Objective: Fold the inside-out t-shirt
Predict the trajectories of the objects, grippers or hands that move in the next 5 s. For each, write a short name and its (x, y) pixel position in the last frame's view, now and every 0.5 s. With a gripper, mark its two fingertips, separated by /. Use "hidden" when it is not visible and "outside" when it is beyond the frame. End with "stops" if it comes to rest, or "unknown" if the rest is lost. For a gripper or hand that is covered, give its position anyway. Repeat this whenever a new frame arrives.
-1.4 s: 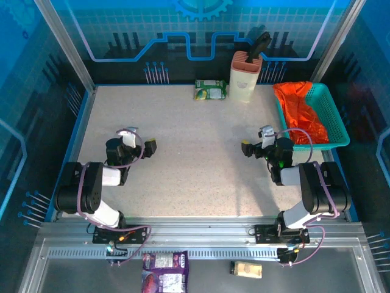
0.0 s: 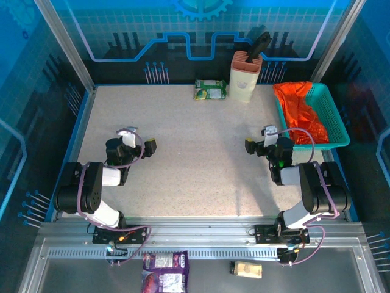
orange t-shirt: (301, 114) (301, 114) (301, 114) (301, 114) (301, 114) (300, 111) (294, 99) (230, 116) (182, 151) (206, 154) (206, 154)
robot's left gripper: (136, 136)/(153, 139) (120, 124)/(140, 122) (117, 120)/(138, 115) (126, 126)/(145, 123) (127, 130)/(146, 128) (126, 132)/(146, 130) (123, 128)/(143, 126) (129, 121)/(145, 119) (132, 122)/(147, 121) (143, 144)/(157, 140) (153, 168)/(165, 164)
robot's right gripper: (249, 138)/(268, 133) (255, 118)/(276, 116) (274, 97)/(294, 102) (281, 94)/(291, 99) (281, 97)/(282, 98) (287, 89)/(287, 89) (284, 62)/(285, 62) (223, 63)/(223, 63) (218, 87)/(219, 87) (241, 120)/(250, 122) (231, 139)/(240, 140)

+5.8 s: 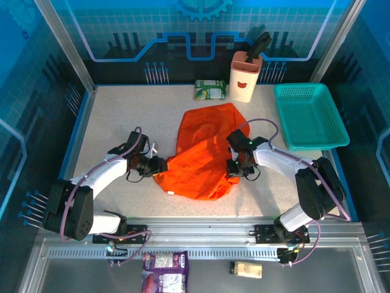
orange t-shirt: (206, 154) (205, 150) (205, 148) (205, 148) (198, 143) (193, 138) (204, 148) (214, 160) (215, 161) (215, 160) (206, 154)
robot's left gripper: (162, 171)/(167, 169) (161, 162)/(161, 162) (163, 153)/(164, 153) (163, 153)/(164, 153) (158, 138)/(158, 138) (134, 110)/(135, 110) (149, 121)/(155, 119) (181, 145)/(191, 144) (173, 137)/(186, 136) (182, 138)/(184, 138) (178, 125)/(178, 125)
robot's right gripper: (230, 175)/(235, 175) (248, 163)/(249, 163) (223, 175)/(231, 173) (221, 176)/(224, 174) (235, 156)/(235, 156) (258, 134)/(258, 134) (261, 134)/(261, 134) (255, 141)/(256, 141) (231, 150)/(245, 147) (211, 164)/(223, 157) (221, 144)/(221, 143)

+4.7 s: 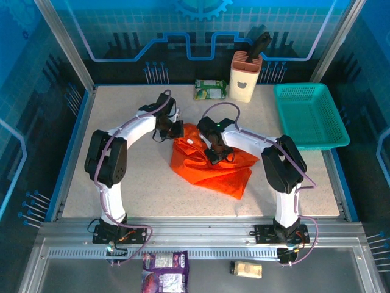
orange t-shirt: (214, 160) (201, 150) (191, 125) (194, 131) (198, 137) stops
robot's left gripper: (181, 136)/(182, 136) (172, 112)/(172, 112) (136, 95)/(136, 95) (130, 58)/(131, 59) (162, 87)/(162, 87) (151, 94)/(161, 93) (192, 139)/(201, 142) (199, 173)/(207, 182) (193, 176)/(199, 188) (196, 181)/(197, 185) (201, 170)/(201, 170)
robot's right gripper: (217, 161)/(218, 160) (227, 117)/(227, 117) (253, 93)/(254, 92) (242, 51)/(243, 50) (226, 64)/(229, 64) (226, 99)/(236, 98) (233, 145)/(241, 145) (240, 151)/(247, 152) (238, 152)/(246, 154) (238, 151)/(246, 153) (232, 162)/(240, 168)

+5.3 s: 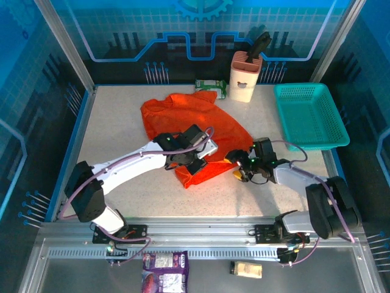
orange t-shirt: (195, 136) (195, 137) (194, 138) (195, 138) (196, 139) (197, 139) (198, 139) (201, 138) (200, 142) (197, 150) (196, 156)
robot's left gripper: (200, 165)/(201, 165) (196, 165)/(196, 165) (203, 155)/(213, 164) (206, 147)/(223, 158) (204, 145)/(218, 154) (215, 154)/(215, 154) (218, 142)/(218, 142) (215, 139)/(215, 139) (215, 143)/(216, 143) (230, 146)/(230, 146) (226, 145)/(226, 145)
robot's right gripper: (226, 159)/(233, 172) (225, 154)/(225, 157) (225, 144)/(225, 145) (226, 139)/(226, 139) (227, 140)/(227, 140) (229, 138)/(229, 139) (230, 143)/(237, 148) (212, 175)/(217, 172) (199, 160)/(203, 157) (180, 145)/(189, 139) (177, 153)/(191, 144)

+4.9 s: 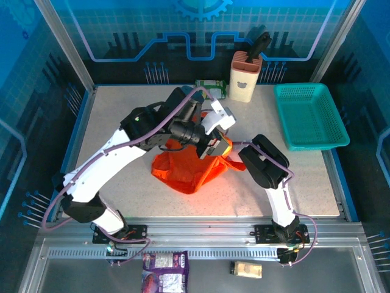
orange t-shirt: (195, 156) (202, 157) (205, 159) (202, 160) (195, 157) (190, 154) (190, 154) (190, 154) (190, 154) (195, 154) (202, 154)
robot's left gripper: (230, 148)/(230, 148) (204, 132)/(204, 132) (173, 127)/(173, 127) (167, 140)/(167, 140) (133, 139)/(133, 139) (129, 131)/(132, 126) (171, 126)/(179, 125) (214, 138)/(222, 143) (214, 144)/(222, 152) (203, 142)/(204, 142) (187, 128)/(187, 128)
robot's right gripper: (175, 151)/(189, 142) (196, 154)/(199, 152) (202, 149)/(203, 149) (208, 139)/(209, 139) (246, 146)/(246, 146) (237, 155)/(242, 156) (235, 152)/(243, 154) (234, 153)/(243, 155) (232, 160)/(241, 162) (243, 163)/(243, 163) (253, 170)/(254, 170)

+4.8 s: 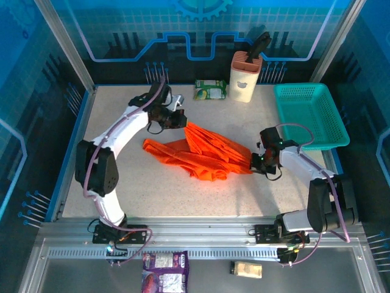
orange t-shirt: (203, 154) (201, 155) (196, 153) (191, 151) (189, 150) (185, 149) (184, 129) (190, 129) (198, 136) (206, 143) (206, 144)
robot's left gripper: (186, 125)/(186, 125) (190, 129)/(190, 129) (192, 129)/(192, 129) (189, 126)/(190, 126) (187, 125)/(188, 125) (185, 125)/(185, 125) (160, 105)/(160, 105) (142, 59)/(143, 60) (196, 124)/(196, 124) (204, 118)/(204, 118) (204, 121)/(204, 121)
robot's right gripper: (253, 170)/(253, 170) (239, 156)/(246, 157) (218, 147)/(229, 147) (226, 134)/(236, 133) (213, 131)/(227, 129) (214, 133)/(226, 129) (234, 101)/(234, 101) (236, 85)/(236, 85) (253, 131)/(255, 131) (239, 141)/(249, 142) (205, 174)/(214, 174)

